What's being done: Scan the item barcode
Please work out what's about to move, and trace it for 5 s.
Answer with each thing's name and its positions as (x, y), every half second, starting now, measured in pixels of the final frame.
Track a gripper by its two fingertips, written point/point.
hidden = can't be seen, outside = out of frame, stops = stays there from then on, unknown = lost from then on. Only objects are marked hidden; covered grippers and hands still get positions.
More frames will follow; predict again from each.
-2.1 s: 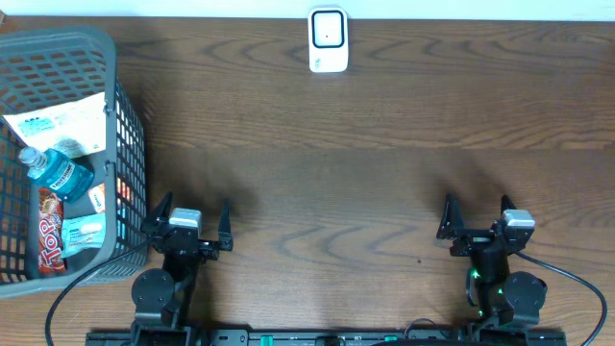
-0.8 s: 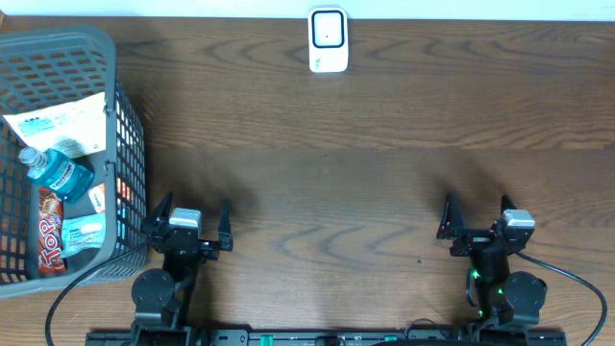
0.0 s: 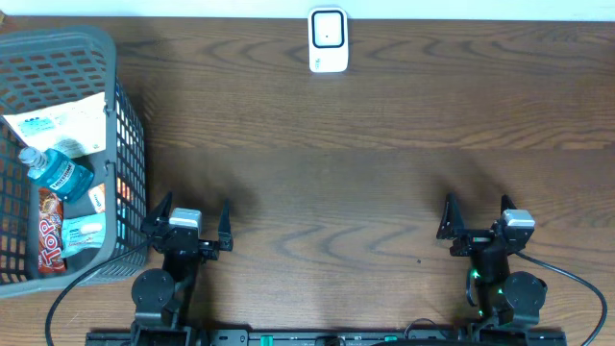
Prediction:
robot's left gripper: (173, 193)/(225, 200) (190, 191)/(240, 206) (200, 185)/(249, 213) (199, 155)/(249, 192) (197, 113)/(253, 147) (108, 87)/(179, 82) outside (11, 172)/(6, 115) (52, 182)/(29, 136) (65, 184)/(50, 156) (51, 188)/(46, 175)

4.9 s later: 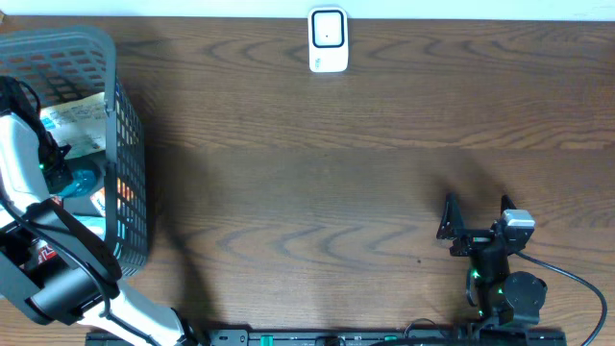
blue mouthwash bottle: (62, 175) (27, 149) (44, 98) (226, 103) hidden hidden hidden hidden (307, 136) stops
robot's left gripper: (54, 188)/(49, 177) (10, 169)/(3, 153) (44, 124)/(38, 105) (231, 98)/(243, 88) (298, 129)/(312, 130) (302, 134)/(316, 136) (297, 138)/(318, 141) (294, 138)/(339, 147) (90, 92)/(153, 59) (9, 222)/(14, 163) (77, 255)/(84, 209)

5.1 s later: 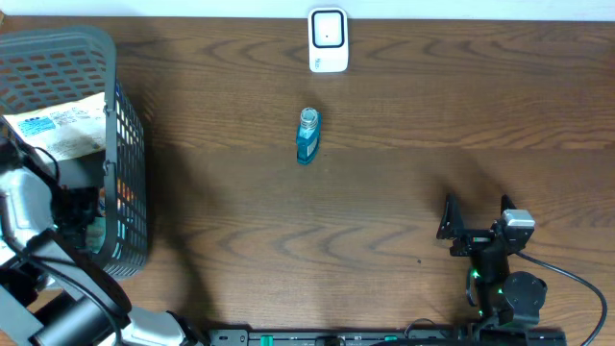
light teal wipes packet: (85, 235) hidden (31, 177) (189, 117) (329, 131) (359, 173) (354, 178) stops
robot's left gripper: (85, 260)/(92, 215) (95, 243)/(96, 236) (8, 175)/(7, 164) (162, 87)/(168, 79) (351, 138)/(361, 138) (350, 173)/(358, 174) (345, 152)/(380, 159) (359, 156)/(362, 156) (344, 154)/(346, 154) (342, 165)/(344, 166) (331, 117)/(367, 125)

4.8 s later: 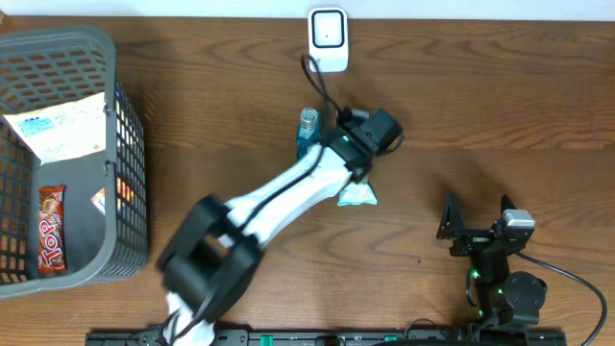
small orange tissue pack: (110, 195) (110, 195) (110, 195) (110, 195) (110, 195) (110, 195) (110, 185) (111, 169) (111, 156) hidden hidden
robot's left gripper: (335, 155)/(346, 158) (231, 79)/(294, 79) outside/(20, 120) (65, 206)/(61, 157) (110, 216)/(106, 178) (118, 207)/(118, 183) (107, 196)/(109, 183) (47, 167)/(45, 147) (143, 155)/(150, 139) (266, 156)/(280, 146) (303, 181)/(314, 170)

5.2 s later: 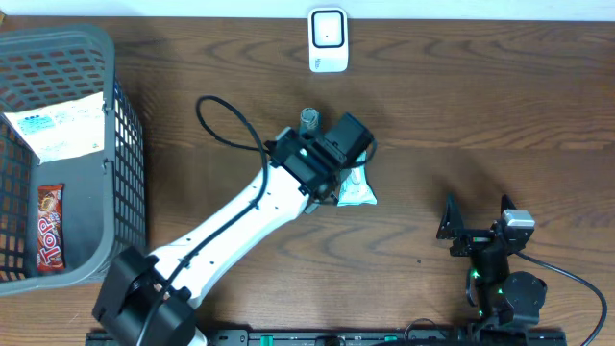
red Top chocolate bar: (50, 228) (50, 228) (50, 228) hidden hidden hidden hidden (52, 225) (55, 215) (89, 182) (173, 121)
robot's left gripper: (314, 184)/(325, 174) (309, 194)/(320, 183) (302, 205)/(332, 179) (265, 154)/(312, 130) outside/(20, 101) (6, 215)/(16, 162) (22, 228)/(49, 188) (34, 233)/(63, 197) (54, 216)/(55, 214) (23, 157)/(24, 155) (87, 84)/(88, 83)

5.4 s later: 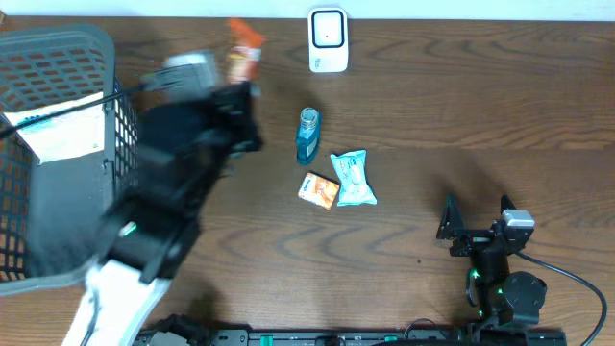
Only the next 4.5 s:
red Top chocolate bar: (240, 72) (348, 113) (393, 161) (395, 182) stops
robot's left gripper: (259, 84)/(260, 84) (377, 123)/(379, 123) (392, 164)/(394, 165) (391, 166)/(411, 173) (388, 144)/(420, 163) (172, 88)/(237, 83) (20, 152)/(63, 104) (28, 166)/(47, 114) (38, 152)/(40, 104) (63, 157)/(57, 113)

